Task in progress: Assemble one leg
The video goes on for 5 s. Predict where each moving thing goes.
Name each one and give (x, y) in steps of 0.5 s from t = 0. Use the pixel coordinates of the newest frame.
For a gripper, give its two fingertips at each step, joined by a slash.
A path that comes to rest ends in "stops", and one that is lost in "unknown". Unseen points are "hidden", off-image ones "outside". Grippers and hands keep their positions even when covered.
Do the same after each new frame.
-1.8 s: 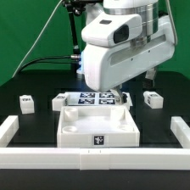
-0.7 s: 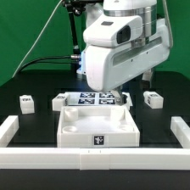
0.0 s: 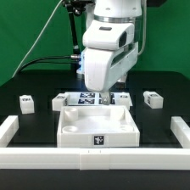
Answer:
white square tabletop: (98, 126) (98, 126) (98, 126) (98, 126) (98, 126) (98, 126) (97, 125) (96, 125) (103, 126) (125, 131) (137, 134)
gripper: (108, 103)/(119, 91) (108, 104)/(113, 96) (112, 105)/(113, 98) (112, 108)/(109, 101) (103, 111)/(101, 102) (103, 118)/(101, 108) (102, 115)/(101, 112) (102, 114)/(101, 113) (107, 114)/(107, 113) (126, 120)/(125, 119) (140, 123)/(140, 122)

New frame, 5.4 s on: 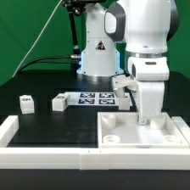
gripper: (142, 122)/(141, 121) (143, 127)/(139, 117) (144, 128)/(139, 117) (142, 110)/(141, 101) (141, 103)/(145, 95) (138, 102)/(154, 96) (146, 101)/(166, 97) (148, 99)/(167, 95) (146, 99)/(166, 94) (142, 100)/(161, 96) (145, 103)/(160, 99)

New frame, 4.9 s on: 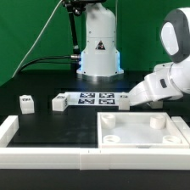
white table leg with tags: (153, 100) (153, 100) (154, 91) (156, 80) (156, 78) (154, 79) (157, 81) (164, 85) (161, 90) (158, 94) (166, 96)
gripper: (143, 103)/(162, 98) (148, 102)/(157, 100) (148, 100)/(157, 98) (152, 77)/(161, 75) (154, 81)/(163, 79) (149, 78)/(160, 78) (150, 79)/(161, 78) (158, 84)/(171, 83) (154, 90)/(168, 88) (150, 91)/(164, 90) (161, 95)/(176, 93)

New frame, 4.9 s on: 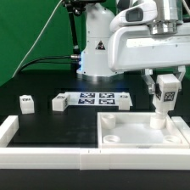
white table leg with tags: (165, 95) (170, 102) (171, 107) (169, 110) (171, 113) (173, 117) (173, 121) stops
gripper: (159, 94)/(174, 92) (162, 99)/(177, 98) (163, 102)/(178, 101) (161, 106)/(176, 105) (164, 111)/(179, 109) (167, 113)/(181, 111) (165, 118)/(179, 117) (165, 119)/(179, 117) (156, 120)/(188, 117) (154, 104)/(186, 101) (159, 106)/outside

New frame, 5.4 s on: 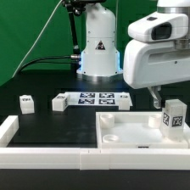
gripper: (163, 106)/outside (155, 110)/(187, 105) (164, 109)/(179, 107) (164, 108)/(181, 108) (166, 107)/(182, 109) (172, 106)/(182, 111) (166, 104)/outside (160, 109)/outside (161, 113)/outside (162, 114)/(187, 109) (168, 112)/(184, 111)

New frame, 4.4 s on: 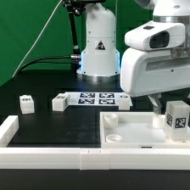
gripper: (162, 114)/(187, 109) (168, 112)/(183, 110) (168, 110)/(184, 112) (170, 110)/(182, 114) (168, 108)/(187, 115) (160, 110)/outside (159, 114)/outside (168, 113)/(183, 111) (166, 111)/(183, 111) (169, 110)/(183, 113) (173, 110)/(183, 115)

